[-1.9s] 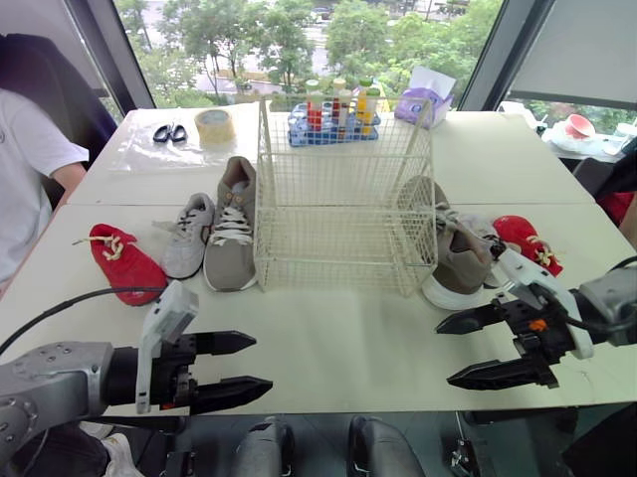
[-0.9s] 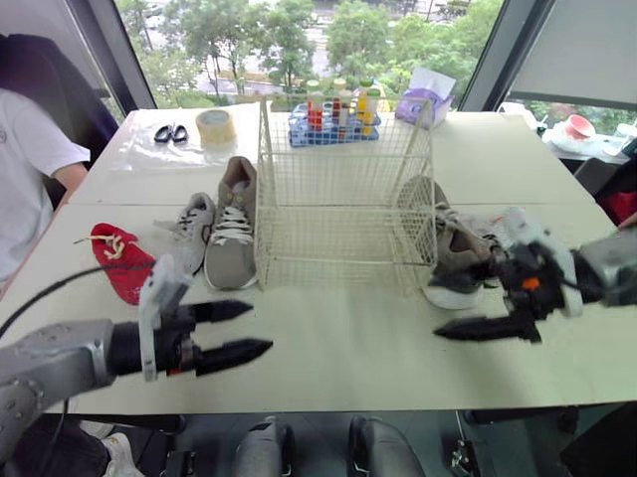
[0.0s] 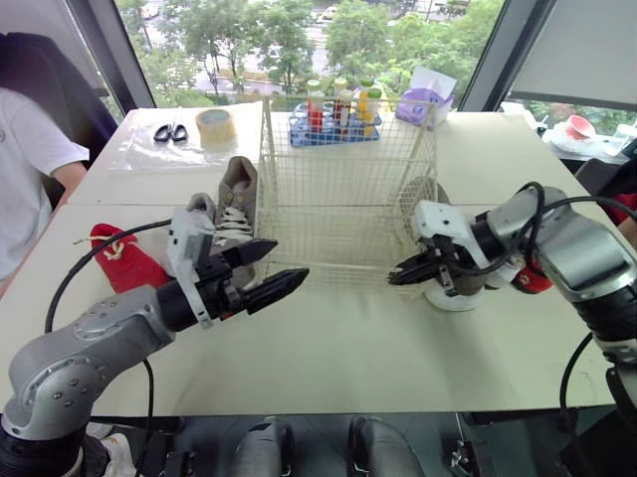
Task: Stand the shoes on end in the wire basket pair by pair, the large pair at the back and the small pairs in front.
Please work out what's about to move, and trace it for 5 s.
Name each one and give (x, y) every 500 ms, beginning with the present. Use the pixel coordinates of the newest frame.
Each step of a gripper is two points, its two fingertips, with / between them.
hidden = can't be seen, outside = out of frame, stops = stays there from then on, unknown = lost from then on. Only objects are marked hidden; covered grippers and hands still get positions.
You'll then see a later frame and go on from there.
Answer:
white wire basket: (348, 198) (333, 192) (333, 189) (334, 191) (334, 192) (334, 192) (329, 190) stops
large grey sneaker: (443, 243) (437, 242) (437, 242) (437, 242) (437, 242) (437, 246) (492, 108) (428, 5) (277, 58) (284, 60) (287, 42)
large grey sneaker: (233, 226) (228, 227) (228, 227) (228, 229) (228, 230) (228, 230) (223, 230) stops
small white sneaker: (491, 249) (483, 248) (483, 248) (483, 248) (483, 248) (479, 248) (481, 242) (484, 237) stops
small white sneaker: (188, 236) (184, 237) (184, 237) (186, 240) (186, 241) (186, 241) (182, 242) stops
left gripper: (279, 241)/(310, 269) (277, 236)/(308, 265) (279, 236)/(310, 263) (280, 282)/(316, 311) (290, 293)/(325, 326) (284, 285)/(319, 317) (264, 239)/(288, 255) (162, 79)/(170, 77) (115, 20)/(118, 36) (157, 28)/(154, 42) (161, 43)/(162, 56)
right gripper: (393, 268)/(388, 281) (380, 254)/(376, 265) (372, 238)/(375, 267) (492, 219)/(455, 236) (481, 240)/(441, 252) (465, 248)/(446, 255) (516, 106)/(505, 109) (473, 0)/(468, 0) (363, 17)/(357, 47) (368, 20)/(363, 51) (443, 0)/(406, 40)

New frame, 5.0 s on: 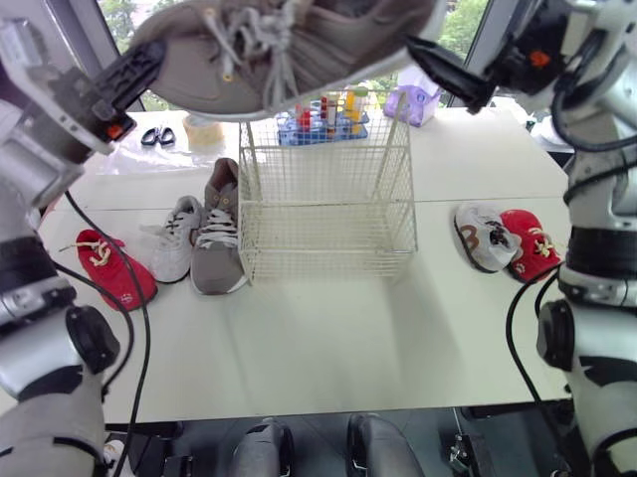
large grey sneaker: (287, 42) (249, 5) (314, 40) (311, 44) (362, 37) (395, 47) (375, 92) (367, 120) (374, 120) (378, 121) (382, 121)
left gripper: (161, 43)/(162, 56) (157, 14)/(165, 30) (220, 77)/(225, 89) (237, 102)/(238, 116) (223, 153)/(251, 162) (212, 199)/(261, 206) (218, 215)/(265, 224) (210, 205)/(255, 213) (206, 191)/(243, 195) (222, 189)/(241, 186) (238, 187)/(240, 177)
right gripper: (443, 0)/(406, 40) (402, 32)/(399, 55) (366, 0)/(362, 5) (365, 0)/(359, 13) (408, 0)/(402, 7) (423, 26)/(418, 28) (397, 72)/(381, 88) (429, 66)/(399, 100) (452, 62)/(423, 99) (409, 114)/(382, 156) (366, 166)/(341, 214)

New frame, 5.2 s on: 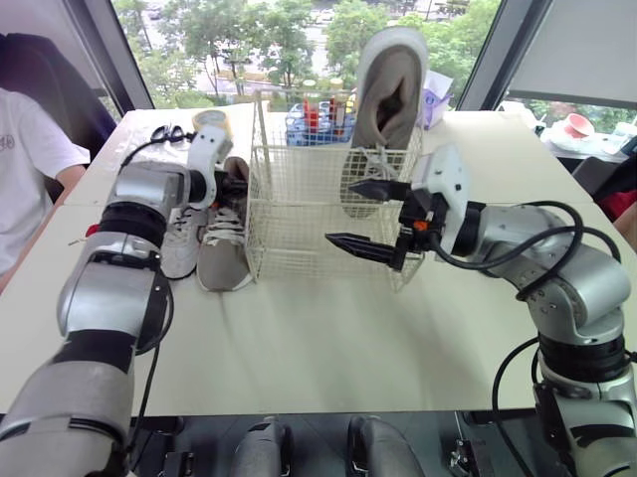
large grey sneaker: (383, 121) (386, 120) (389, 120) (392, 120) (395, 121) (396, 121) (387, 122) (387, 124) (381, 128) (380, 127) (375, 124)
large grey sneaker: (227, 226) (191, 142) (192, 89) (249, 83) (306, 78) (311, 109) (301, 113) (306, 117) (303, 122) (301, 122) (294, 119)
small white sneaker: hidden hidden (496, 243) (498, 244) (500, 245) (501, 245) (493, 242) (493, 243) (488, 243) (486, 241) (473, 191)
small white sneaker: (183, 237) (186, 233) (188, 230) (191, 229) (194, 229) (194, 229) (188, 231) (190, 232) (190, 236) (189, 236) (185, 236)
left gripper: (245, 186)/(239, 174) (184, 101)/(168, 99) (172, 48)/(158, 53) (235, 43)/(239, 48) (298, 39)/(320, 43) (291, 68)/(346, 110) (266, 127)/(310, 157) (265, 230)/(294, 251) (317, 288)/(350, 315) (312, 283)/(344, 311) (252, 232)/(275, 258)
right gripper: (348, 187)/(324, 236) (366, 162)/(344, 210) (392, 140)/(369, 185) (432, 122)/(404, 163) (472, 105)/(438, 141) (461, 105)/(427, 140) (500, 128)/(457, 146) (536, 184)/(490, 185) (508, 242)/(476, 249) (497, 243)/(473, 248) (485, 192)/(465, 199)

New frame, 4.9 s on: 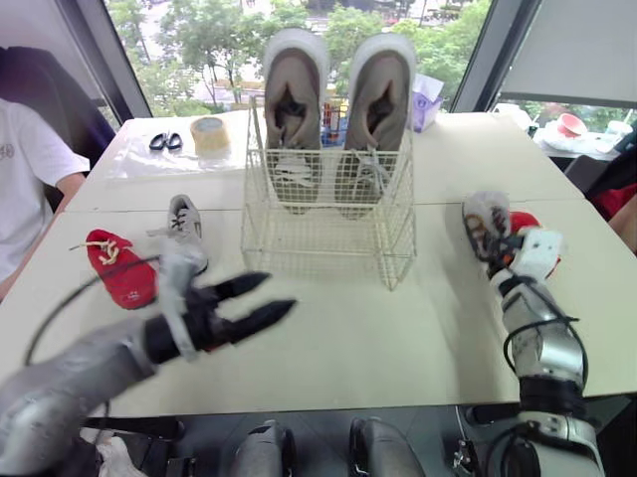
small white sneaker: (488, 229) (413, 41) (319, 42) (297, 64) (306, 64) (317, 61) (328, 57) (379, 63) (401, 113) (384, 185) (379, 191)
left gripper: (271, 275)/(297, 301) (178, 59)/(189, 87) (213, 25)/(213, 45) (239, 47)/(240, 64) (252, 55)/(255, 71) (265, 57)/(269, 73) (278, 60)/(283, 76) (264, 137)/(289, 144) (251, 194)/(287, 194) (222, 213)/(262, 216) (187, 218)/(226, 226)
right gripper: (500, 231)/(481, 236) (425, 38)/(404, 48) (379, 32)/(344, 78) (366, 49)/(336, 112) (371, 37)/(349, 87) (378, 18)/(364, 51) (386, 0)/(379, 15) (428, 0)/(420, 21) (435, 52)/(426, 77) (401, 126)/(392, 160) (387, 140)/(382, 189)

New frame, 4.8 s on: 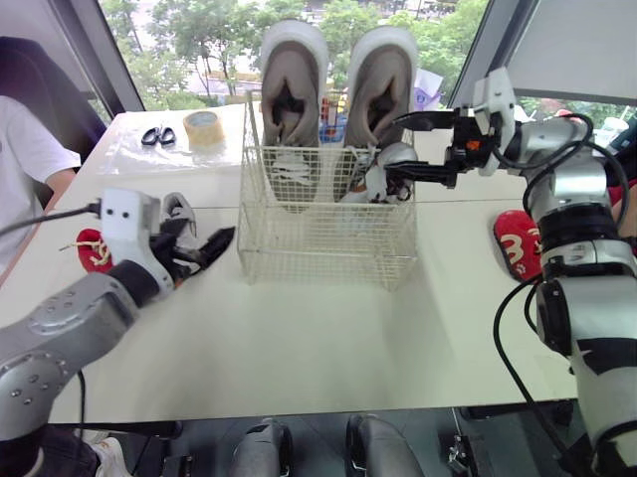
white wire basket: (328, 190) (330, 189) (332, 188) (334, 187) (336, 186) (339, 188) (339, 190) (343, 190) (346, 190) (349, 191) (343, 191)
large grey sneaker: (375, 121) (378, 120) (380, 119) (384, 117) (388, 116) (390, 120) (390, 122) (393, 123) (397, 124) (400, 124) (393, 124)
large grey sneaker: (294, 115) (296, 114) (298, 114) (301, 112) (305, 110) (310, 114) (310, 116) (313, 117) (316, 118) (318, 118) (312, 119)
small white sneaker: (378, 191) (380, 190) (382, 190) (386, 189) (390, 189) (392, 191) (392, 191) (392, 194) (392, 197) (392, 201) (386, 200)
small white sneaker: (180, 236) (181, 236) (183, 235) (168, 199) (142, 139) (249, 75) (312, 114) (314, 141) (316, 167) (318, 194) (314, 194)
small red shoe: (525, 246) (527, 248) (530, 249) (534, 250) (538, 251) (536, 252) (536, 252) (538, 254) (540, 255) (541, 256) (535, 255)
left gripper: (188, 219)/(236, 227) (185, 217)/(211, 225) (182, 214)/(187, 222) (162, 172)/(156, 182) (130, 101)/(121, 116) (227, 15)/(240, 22) (299, 89)/(315, 93) (286, 123)/(307, 133) (273, 156)/(299, 174) (260, 190)/(291, 214) (285, 214)/(314, 240)
right gripper: (391, 121)/(383, 167) (382, 169)/(381, 222) (372, 217)/(378, 276) (375, 228)/(379, 288) (386, 214)/(383, 271) (376, 201)/(376, 252) (388, 204)/(384, 254) (442, 200)/(427, 237) (495, 196)/(470, 220) (548, 193)/(513, 203) (547, 226)/(514, 232)

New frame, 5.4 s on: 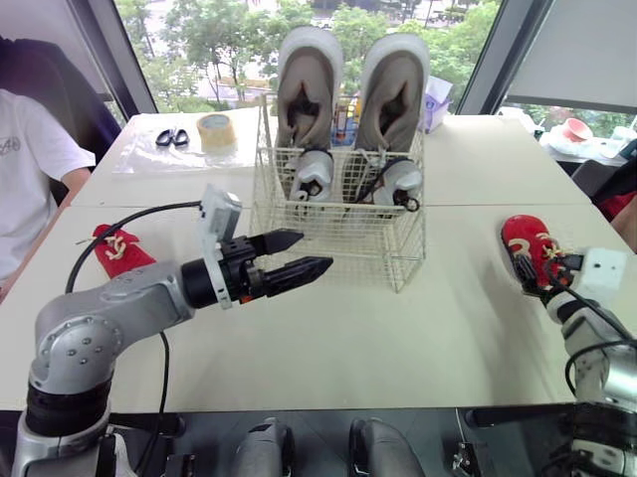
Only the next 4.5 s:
small red shoe: (530, 253) (517, 237) (454, 106) (383, 7) (320, 25) (274, 8) (298, 2) (342, 12) (378, 25) (406, 35)
left gripper: (305, 234)/(333, 260) (289, 236)/(317, 265) (237, 105)/(254, 129) (204, 0)/(209, 18) (234, 0)/(235, 11) (220, 0)/(227, 4) (255, 0)/(263, 0) (268, 49)/(284, 48) (265, 110)/(292, 108) (262, 159)/(299, 156)
right gripper: (546, 252)/(516, 255) (532, 241)/(521, 247) (480, 107)/(466, 110) (425, 2)/(409, 10) (407, 5)/(382, 37) (483, 0)/(460, 14) (466, 0)/(436, 0) (468, 0)/(439, 0) (487, 0)/(466, 0) (503, 0)/(488, 0)

